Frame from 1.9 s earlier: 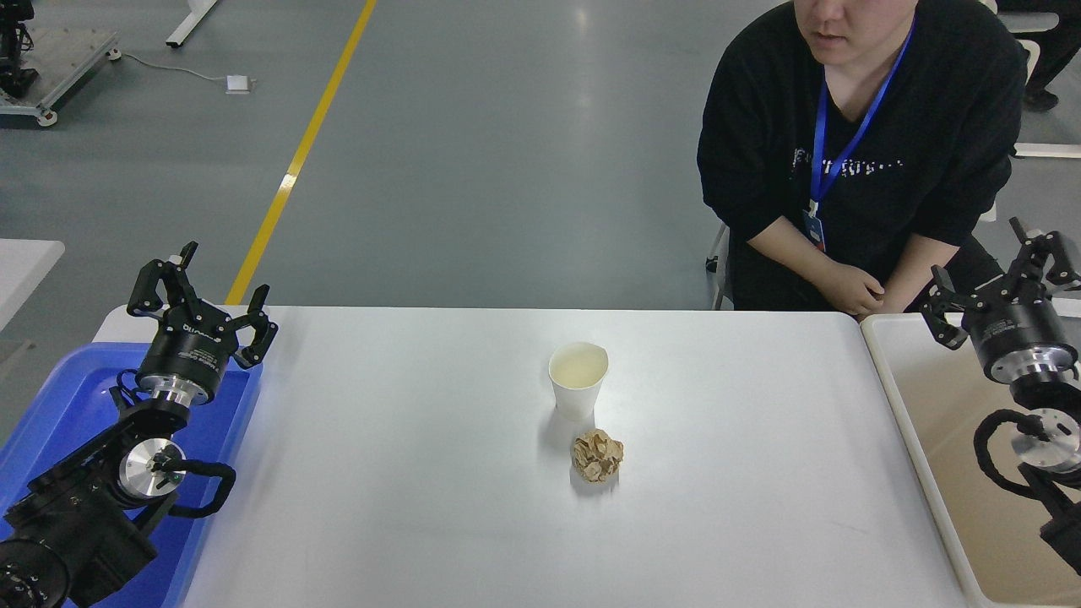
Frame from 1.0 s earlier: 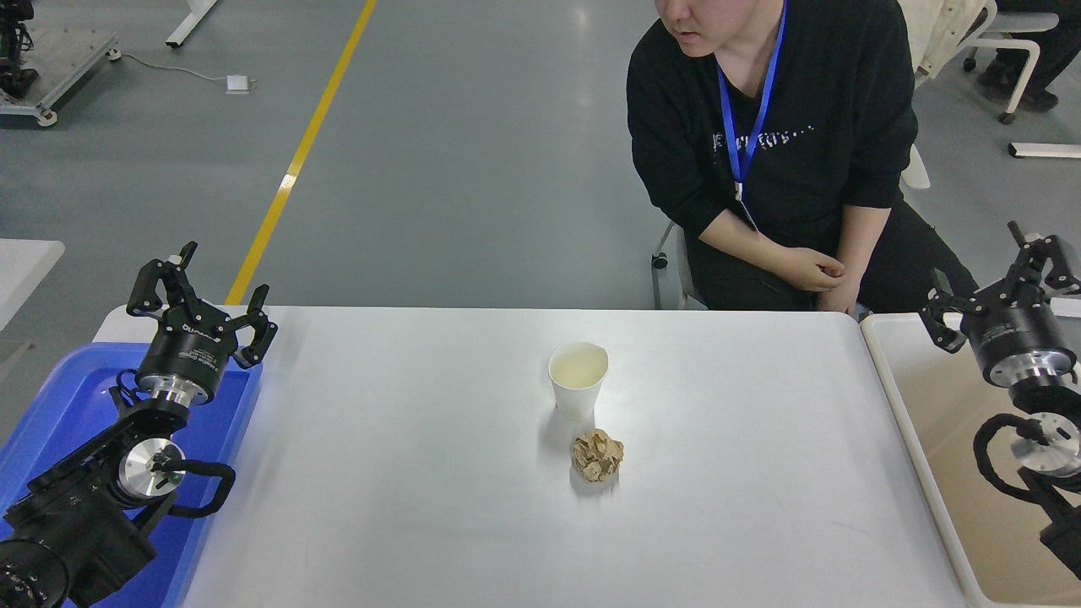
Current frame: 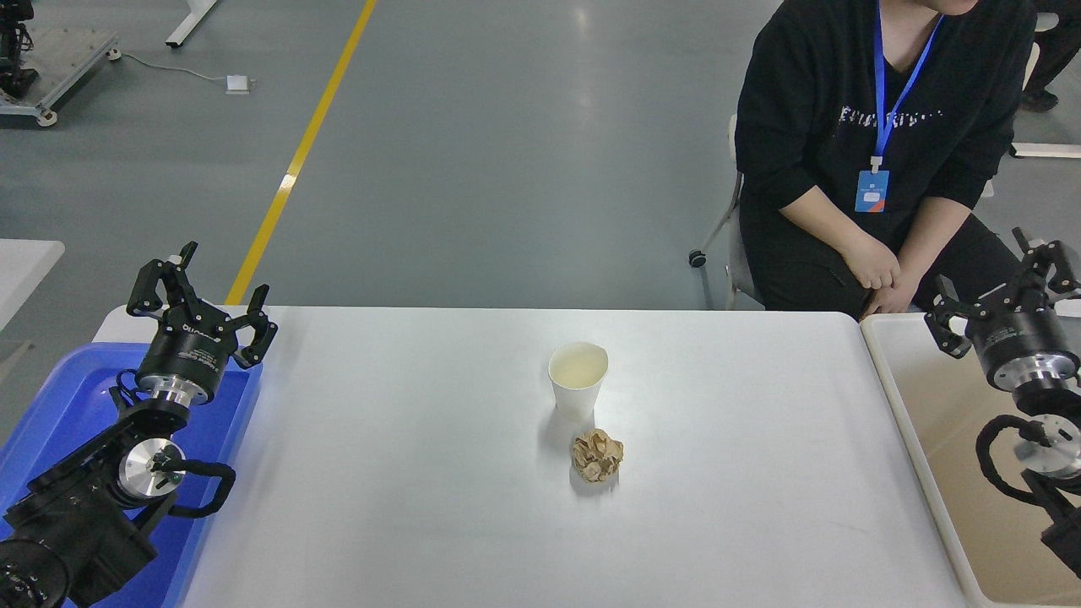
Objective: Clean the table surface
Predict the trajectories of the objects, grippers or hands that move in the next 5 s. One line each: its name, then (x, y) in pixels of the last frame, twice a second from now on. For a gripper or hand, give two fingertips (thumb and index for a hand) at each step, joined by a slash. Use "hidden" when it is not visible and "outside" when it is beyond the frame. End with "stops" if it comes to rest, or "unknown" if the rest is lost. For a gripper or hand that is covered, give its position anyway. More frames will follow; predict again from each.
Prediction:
left hand: (897, 269)/(890, 285) (910, 234)/(901, 250) (886, 172)/(879, 188) (863, 161)/(832, 182) (859, 165)/(838, 181) stops
right hand: (875, 297)/(861, 316) (886, 266)/(874, 289) (910, 192)/(900, 213) (930, 181)/(928, 201) (925, 188)/(926, 205) stops
robot's right gripper: (1024, 228)/(950, 271) (949, 211)/(909, 268) (867, 161)/(882, 214) (710, 203)/(758, 217) (621, 312)/(669, 287) (586, 349)/(629, 318) (588, 360)/(637, 340) (599, 347)/(654, 335) (593, 340)/(648, 328) (573, 359)/(629, 351) (565, 372)/(619, 368)

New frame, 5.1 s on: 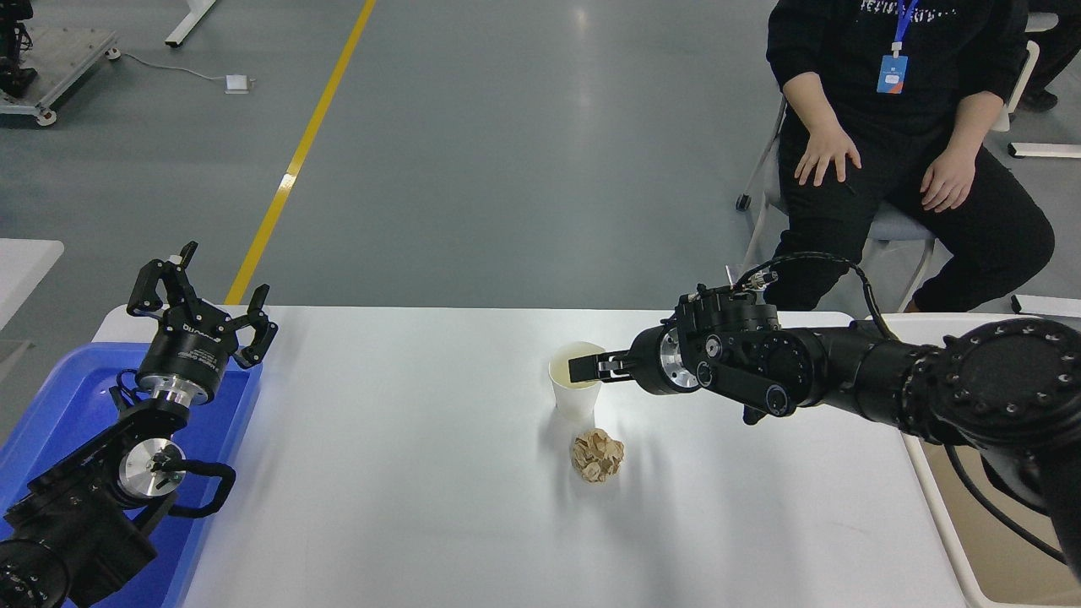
white paper cup: (578, 382) (578, 382) (579, 387) (581, 398) (569, 382) (571, 291) (653, 175) (870, 120) hidden (1059, 382) (1035, 418)
robot's right gripper: (567, 375)/(620, 371) (571, 383)/(621, 378) (592, 387)/(603, 385) (597, 397)/(597, 397) (581, 376)/(581, 376) (586, 299)/(586, 299) (677, 174)/(677, 174) (909, 114)/(909, 114) outside outside (1048, 431)/(1048, 431)

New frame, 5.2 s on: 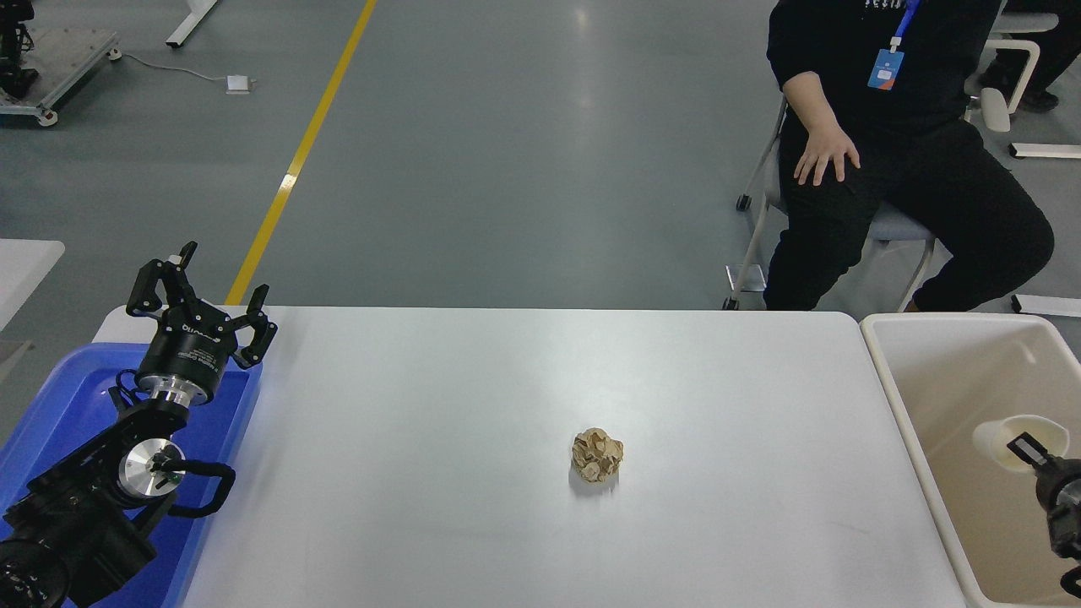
robot's right gripper: (1038, 451)/(1038, 451) (1025, 458)/(1042, 473) (1028, 426)/outside (1020, 356)/(1070, 408) (1053, 207)/outside (1074, 96)/(1042, 168) (1076, 49)/(1007, 123) (964, 162)/(900, 214) (918, 223)/(862, 269) (955, 180)/(900, 232) (917, 158)/(905, 216)

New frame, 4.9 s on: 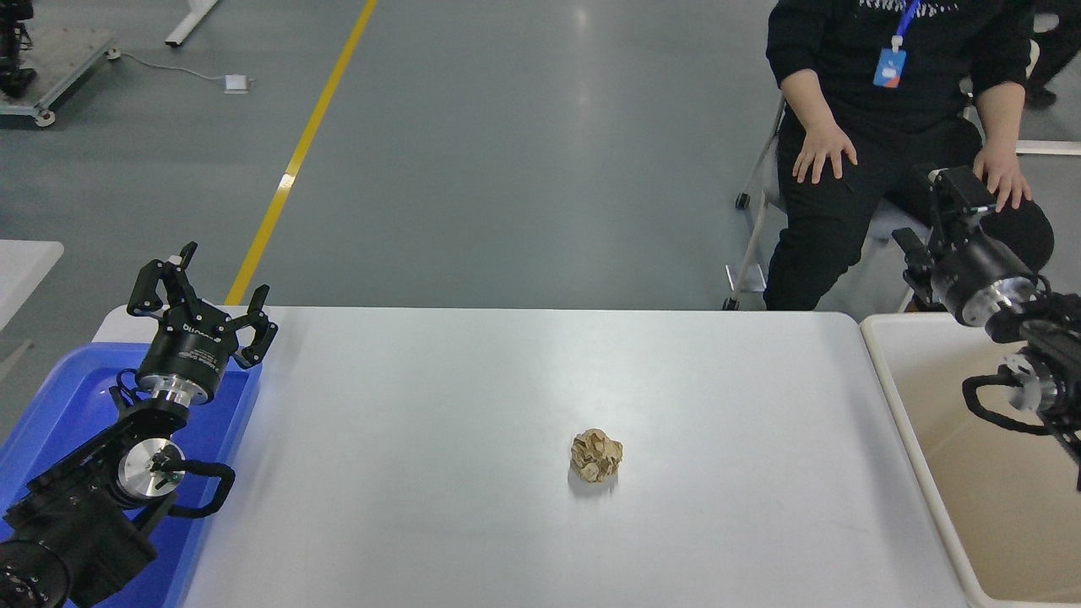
robot's right gripper: (923, 164)/(901, 222) (811, 167)/(846, 200) (608, 261)/(655, 240) (565, 413)/(600, 365) (580, 452)/(614, 405) (588, 469)/(623, 425) (559, 474)/(597, 436) (550, 469)/(589, 432) (561, 467)/(600, 431) (573, 466)/(613, 431) (579, 467)/(604, 445)

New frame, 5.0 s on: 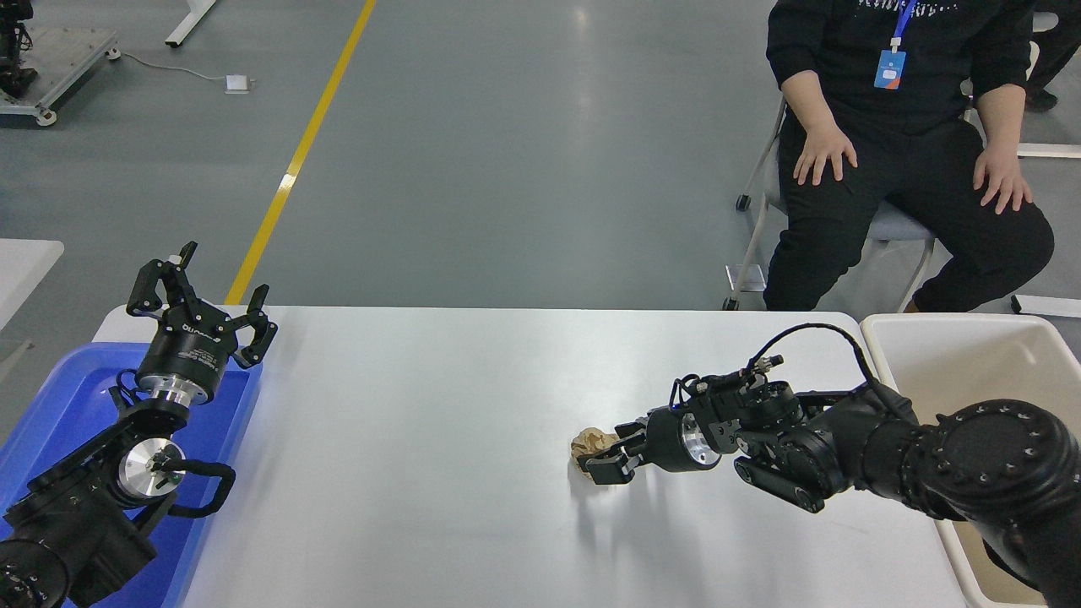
crumpled brown paper ball: (595, 454) (593, 451) (584, 401) (645, 282) (757, 139) (974, 126) hidden hidden (1059, 429) (1053, 434) hidden
robot's right gripper: (580, 466)/(602, 447) (597, 461)/(597, 461) (580, 437)/(580, 437) (594, 296)/(594, 296) (724, 136)/(724, 136) (984, 132)/(984, 132) outside outside (1079, 423)/(1079, 423) (1041, 428)/(1063, 449) (1026, 409)/(1079, 461)

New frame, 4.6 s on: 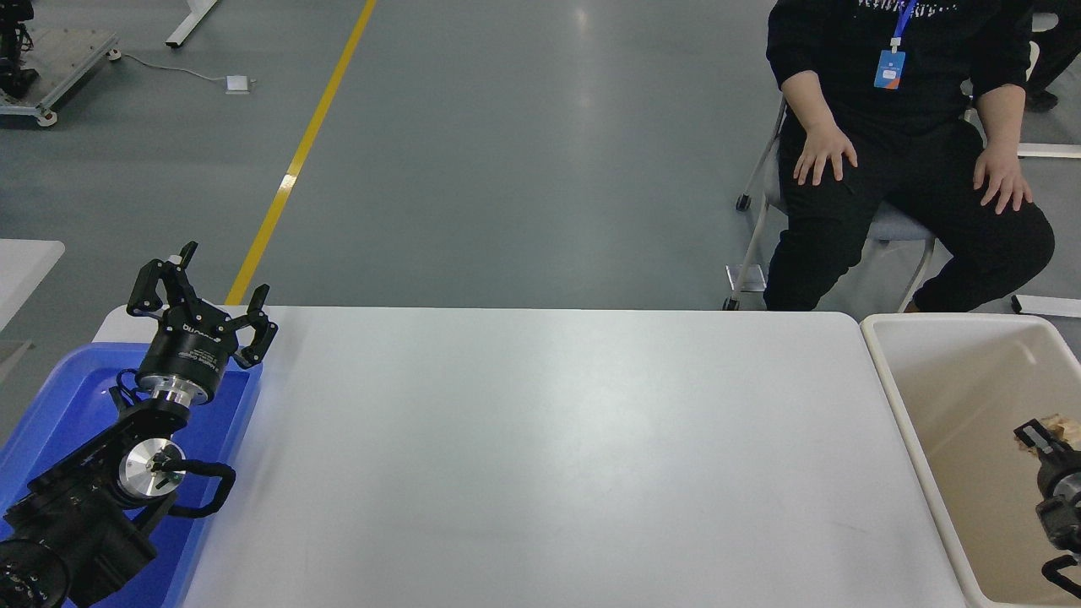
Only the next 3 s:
robot's right gripper: (1030, 420)/(1072, 460) (1027, 403)/outside outside outside/(1077, 110) outside (972, 47)/(911, 110) (889, 156)/(842, 208)

